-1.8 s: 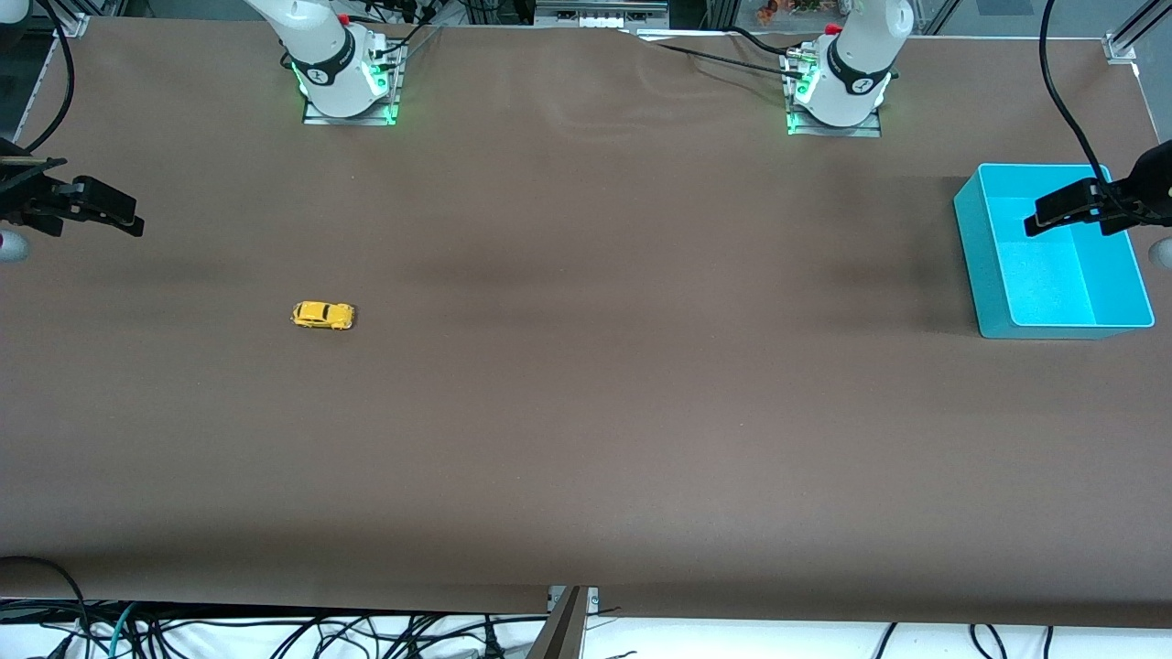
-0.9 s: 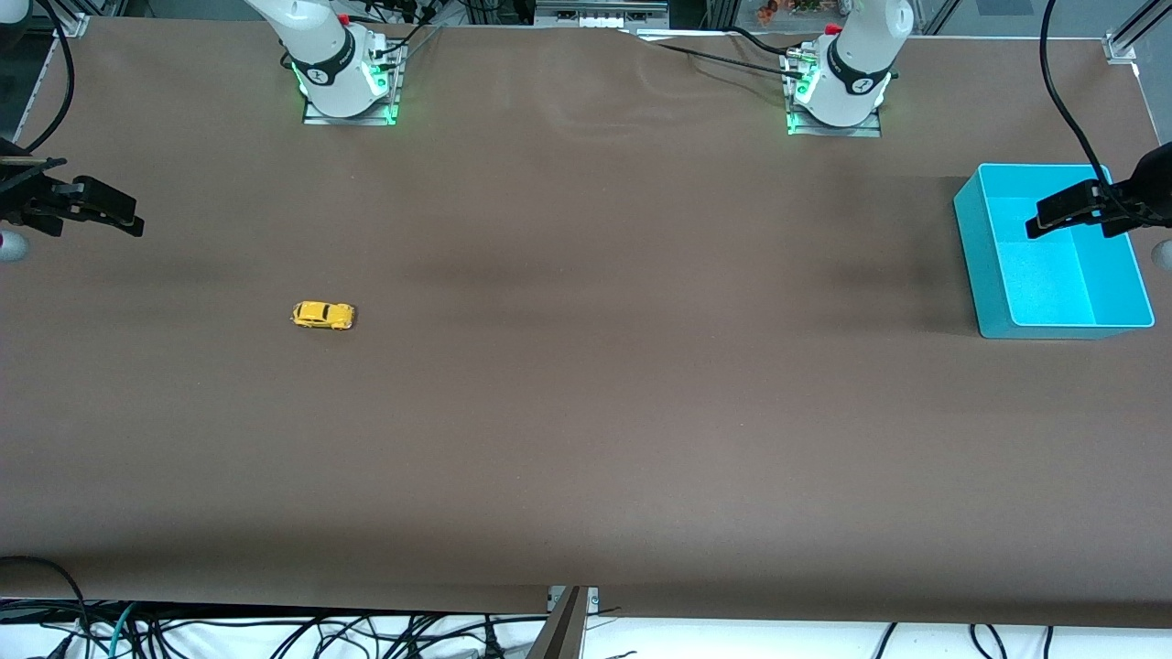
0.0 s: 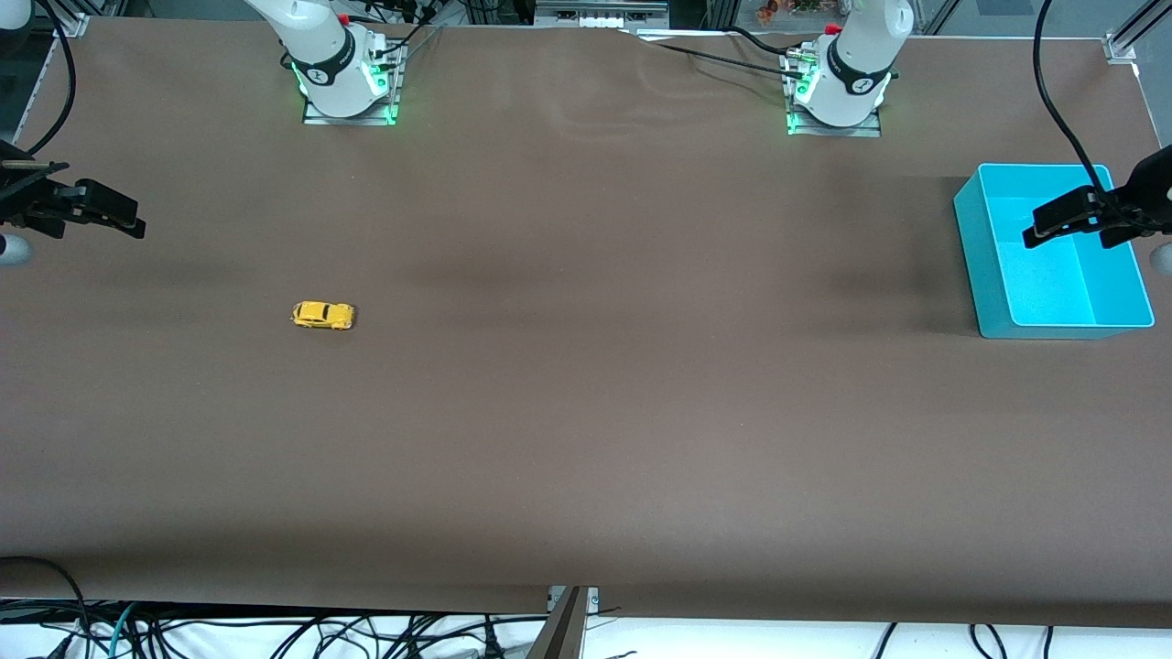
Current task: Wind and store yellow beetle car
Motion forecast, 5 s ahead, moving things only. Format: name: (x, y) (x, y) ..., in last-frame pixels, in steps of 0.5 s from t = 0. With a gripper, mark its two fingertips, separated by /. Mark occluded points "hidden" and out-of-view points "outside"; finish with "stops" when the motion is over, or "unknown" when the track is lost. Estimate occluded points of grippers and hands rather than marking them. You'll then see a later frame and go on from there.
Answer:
robot's right gripper: (65, 231)/(138, 230) (96, 237)/(169, 233) (156, 249)/(226, 239) (188, 273)/(249, 248) (241, 321)/(282, 280) (286, 332)/(309, 287) (296, 338)/(310, 294) (300, 342)/(310, 301) (308, 334)/(317, 298) (313, 327)/(316, 308) (312, 327)/(315, 308)

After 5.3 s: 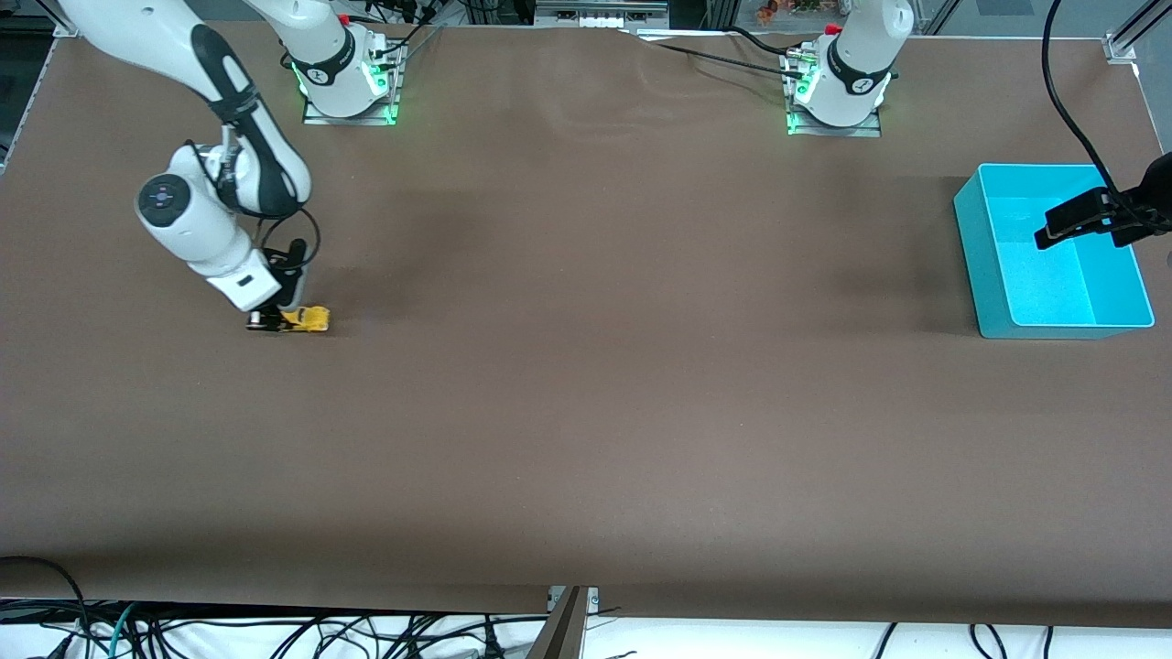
yellow beetle toy car: (300, 318) (255, 320) (244, 320) (245, 320) (261, 326) (397, 347) (625, 379) (856, 410) (1001, 428) (1063, 436) (1066, 436)
robot's left gripper: (1040, 241)/(1110, 238) (1040, 241)/(1110, 238) (1041, 241)/(1111, 238) (1041, 241)/(1111, 238) (1041, 241)/(1111, 238) (1041, 241)/(1111, 238) (1040, 241)/(1111, 238) (1039, 241)/(1110, 239) (1027, 245)/(1097, 243) (1024, 246)/(1094, 245) (1024, 295)/(1094, 299)
robot's right gripper: (284, 327)/(289, 308) (238, 328)/(244, 309) (230, 329)/(235, 310) (241, 346)/(249, 309) (237, 357)/(245, 313) (229, 361)/(237, 316) (231, 365)/(239, 319) (235, 366)/(242, 320) (236, 366)/(243, 320) (235, 367)/(242, 321) (230, 379)/(249, 333)

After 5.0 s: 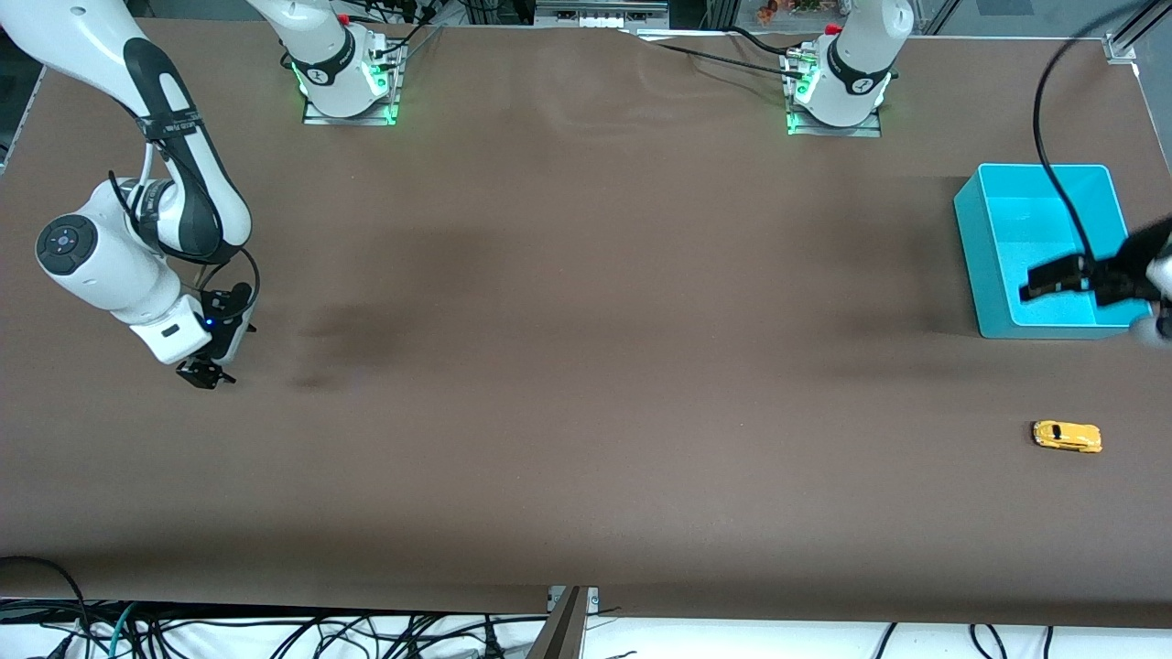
robot's left gripper: (1024, 299)/(1094, 304) (1053, 379)/(1116, 406) (1065, 387)/(1116, 433) (1064, 388)/(1098, 438) (1049, 379)/(1067, 428) (1070, 397)/(1088, 448) (1066, 407)/(1083, 458) (1065, 406)/(1081, 455) (1064, 407)/(1078, 450) (1068, 421)/(1075, 443) (1065, 419)/(1071, 441)
robot's right gripper: (229, 380)/(249, 334) (212, 383)/(254, 339) (192, 336)/(252, 309) (168, 294)/(235, 278) (132, 285)/(206, 271) (80, 252)/(163, 241) (64, 238)/(146, 233) stops

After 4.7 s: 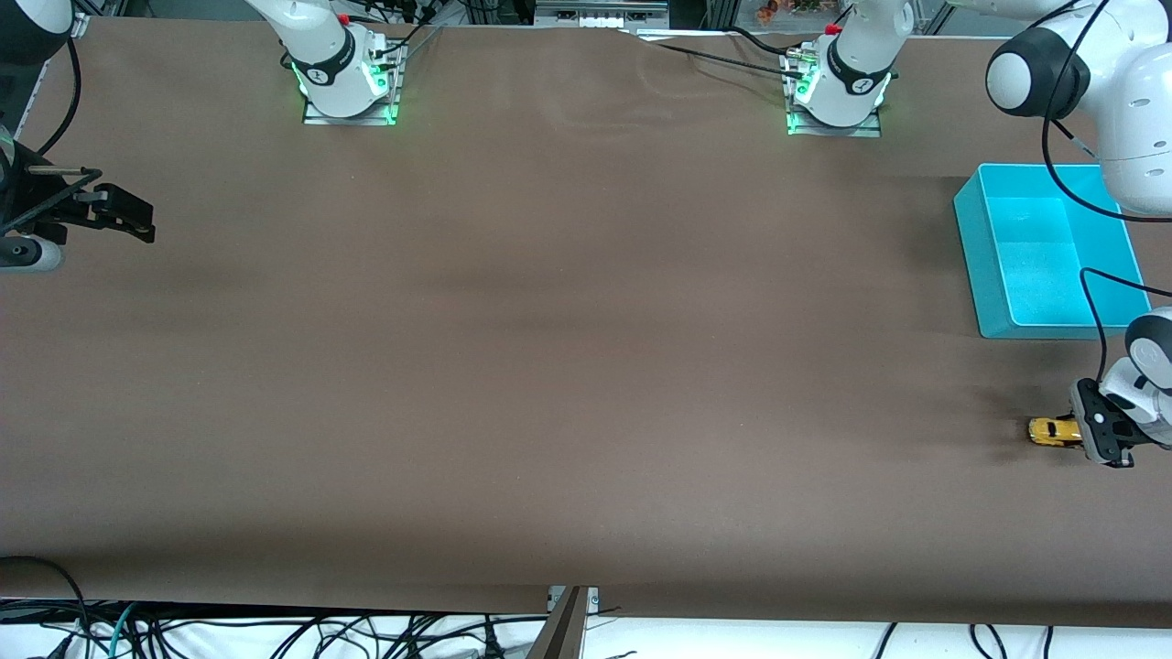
yellow beetle toy car: (1060, 432) (1075, 416) (1124, 342) (1137, 284) (1083, 258) (1028, 231) (1017, 231) stops
robot's left gripper: (1063, 421)/(1069, 443) (1078, 412)/(1084, 435) (1158, 335)/(1164, 362) (1144, 256)/(1151, 281) (1077, 223)/(1083, 244) (1031, 221)/(1037, 241) (1023, 209)/(1029, 230) (1037, 208)/(1048, 250) (1080, 225)/(1107, 276) (1076, 241)/(1126, 284) (1019, 234)/(1081, 271)

